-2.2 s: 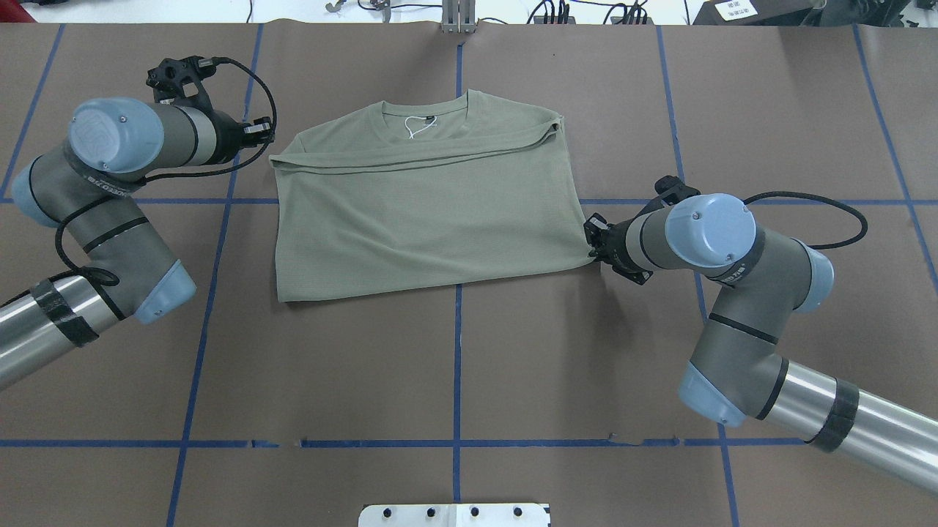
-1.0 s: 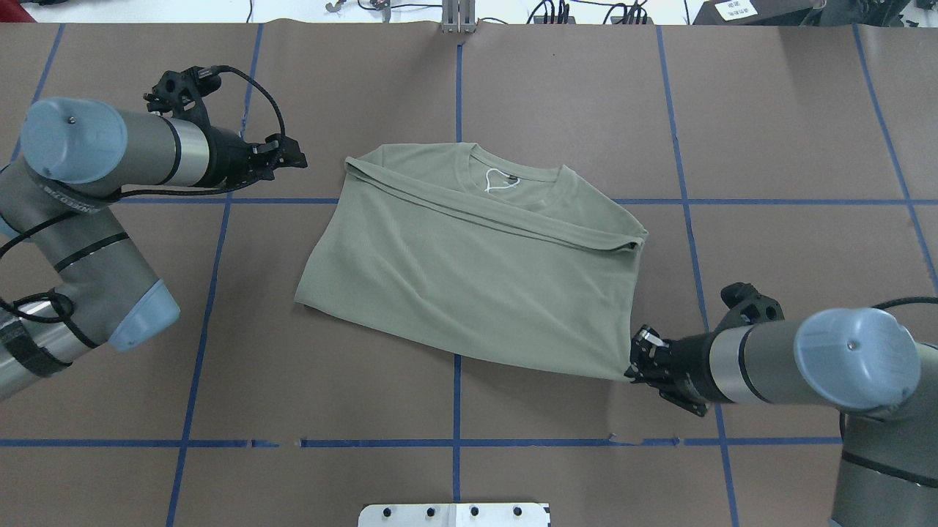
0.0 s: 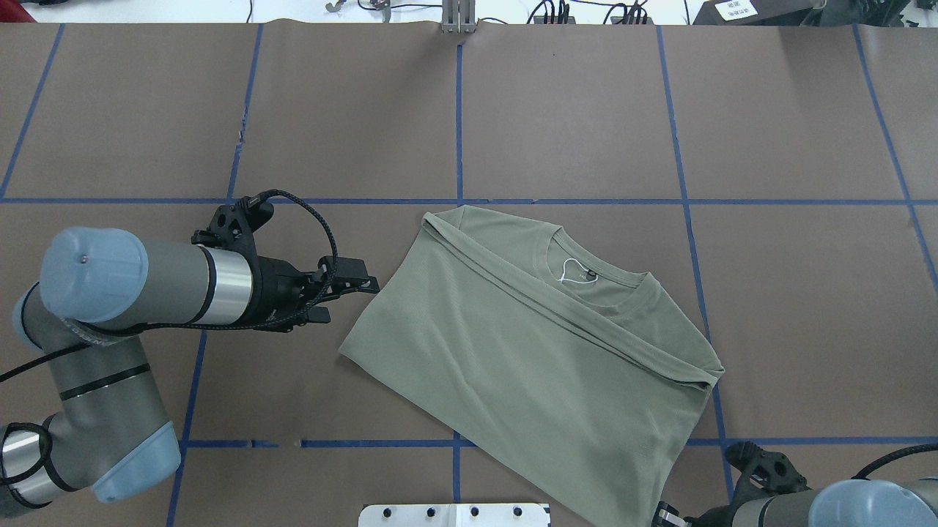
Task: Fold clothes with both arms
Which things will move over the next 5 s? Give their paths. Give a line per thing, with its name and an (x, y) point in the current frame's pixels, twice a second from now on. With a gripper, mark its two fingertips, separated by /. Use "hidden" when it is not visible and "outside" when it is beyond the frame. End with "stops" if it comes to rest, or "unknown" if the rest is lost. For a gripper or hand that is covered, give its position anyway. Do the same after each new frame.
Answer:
olive green T-shirt: (545, 359) (545, 359) (545, 359) (545, 359) (545, 359) (545, 359) (526, 347) (451, 299) (424, 251) (418, 246) (418, 246)
robot's left gripper: (330, 313)/(376, 286) (329, 352)/(376, 322) (334, 377)/(379, 352) (335, 359)/(370, 340) (334, 354)/(366, 337) (348, 347)/(352, 345) (325, 307)/(327, 306) (303, 179)/(305, 179) (341, 99)/(342, 98) (348, 88)/(353, 85) (312, 119)/(337, 108)
robot's right gripper: outside (638, 460)/(688, 503) (661, 365)/(704, 413) (667, 356)/(710, 403) (653, 347)/(694, 394) (647, 342)/(686, 389) (644, 341)/(684, 388) (647, 333)/(686, 380) (632, 315)/(670, 362) (583, 295)/(622, 342) (522, 287)/(570, 321)

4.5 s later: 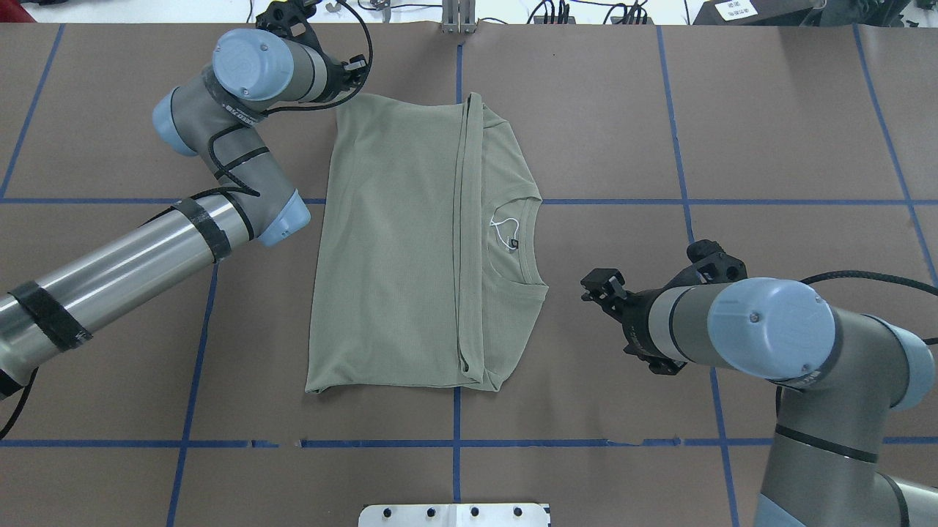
robot's left gripper: (348, 87)/(352, 85) (315, 117)/(340, 106) (294, 135)/(319, 123) (282, 145)/(307, 134) (281, 148)/(307, 137) (281, 149)/(307, 138) (282, 149)/(308, 137) (282, 148)/(309, 136) (286, 149)/(313, 137) (281, 152)/(307, 140) (280, 153)/(306, 141)
robot's right gripper: (587, 296)/(626, 344) (525, 286)/(572, 322) (485, 321)/(544, 329) (458, 341)/(516, 329) (455, 353)/(510, 335) (454, 355)/(507, 336) (458, 359)/(511, 340) (480, 359)/(532, 339) (555, 368)/(609, 346) (511, 339)/(565, 317) (453, 314)/(505, 294)

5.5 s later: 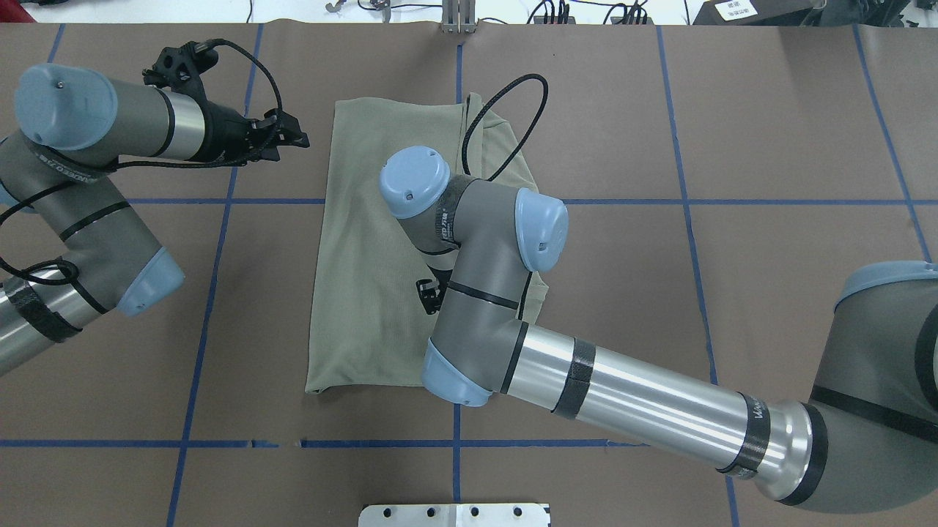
robot's right gripper: (455, 314)/(506, 294) (465, 320)/(515, 300) (478, 320)/(528, 301) (561, 325)/(613, 303) (559, 305)/(612, 283) (486, 250)/(537, 233) (469, 228)/(518, 214) (505, 205)/(552, 189) (512, 186)/(563, 171) (489, 227)/(546, 233) (479, 307)/(529, 338)

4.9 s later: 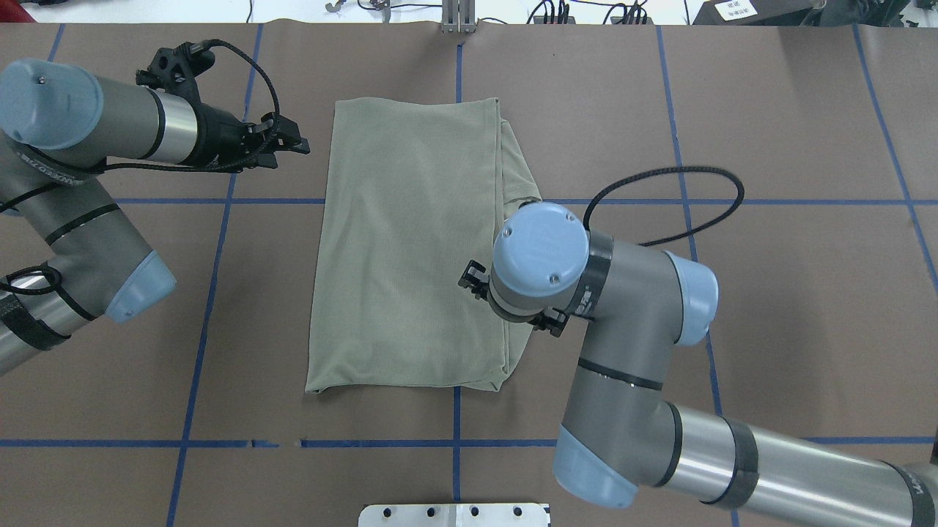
olive green T-shirt: (418, 246) (418, 246) (418, 246) (418, 246) (418, 246) (420, 248) (428, 254) (433, 262) (439, 270) stops
robot's left gripper: (277, 162)/(307, 148) (276, 161)/(307, 148) (277, 161)/(307, 147) (277, 161)/(307, 148) (277, 161)/(307, 148) (277, 161)/(307, 148) (283, 186)/(313, 166) (313, 298)/(347, 264) (322, 392)/(354, 359) (330, 412)/(360, 380) (335, 430)/(362, 403)
robot's right gripper: (482, 294)/(535, 322) (487, 331)/(526, 373) (492, 338)/(524, 376) (491, 346)/(515, 375) (492, 357)/(509, 378) (498, 370)/(500, 372) (521, 375)/(523, 378) (534, 382)/(536, 385) stops

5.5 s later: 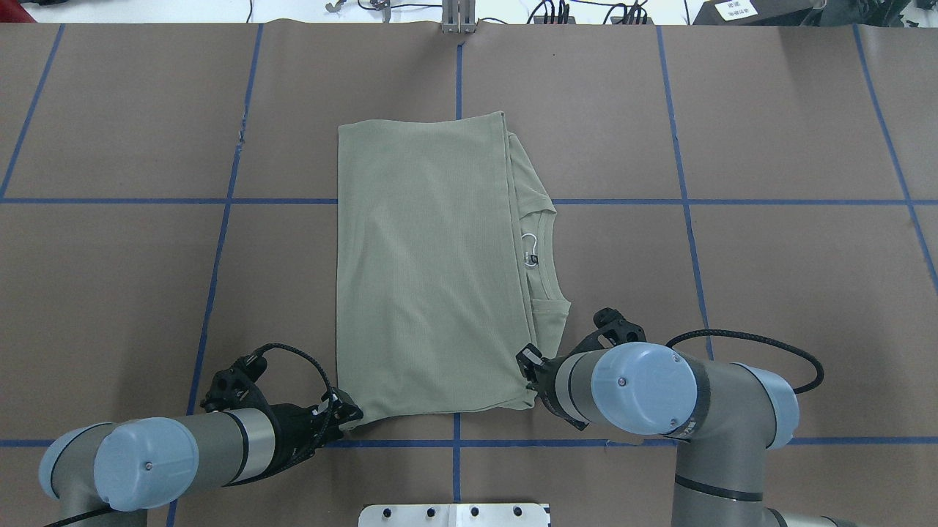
olive green T-shirt: (440, 271) (440, 273) (439, 288) (448, 321) (455, 329) (455, 297) (454, 277) (456, 269) (454, 264) stops
robot's left gripper: (341, 431)/(359, 412) (352, 422)/(353, 420) (341, 441)/(342, 440) (347, 484)/(349, 482) (347, 475)/(349, 474) (353, 363)/(355, 361) (348, 274)/(350, 272) (348, 237)/(349, 236) (344, 211)/(346, 210) (317, 181)/(332, 171) (306, 179)/(322, 170)
robot's right gripper: (532, 386)/(534, 388) (533, 386)/(535, 389) (530, 395)/(532, 398) (554, 433)/(557, 435) (563, 424)/(565, 427) (538, 312)/(540, 314) (530, 237)/(532, 240) (526, 206)/(527, 208) (523, 196)/(525, 198) (525, 163)/(544, 181) (581, 136)/(621, 166)

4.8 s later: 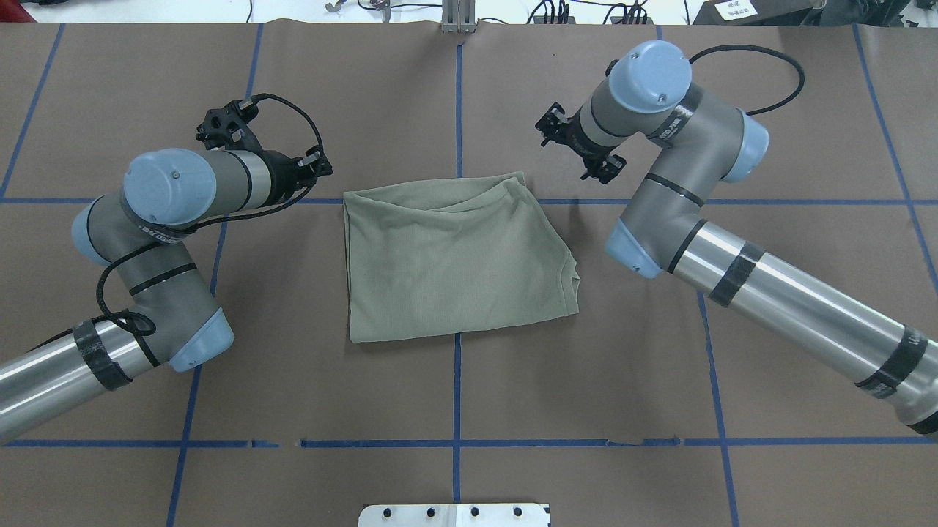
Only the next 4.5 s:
robot's left gripper: (312, 178)/(328, 169) (273, 168)/(292, 161) (125, 125)/(149, 130) outside outside outside outside outside outside outside
robot's right gripper: (546, 147)/(578, 174) (633, 123)/(676, 151) (781, 119)/(833, 126) (913, 143)/outside outside outside outside outside outside outside

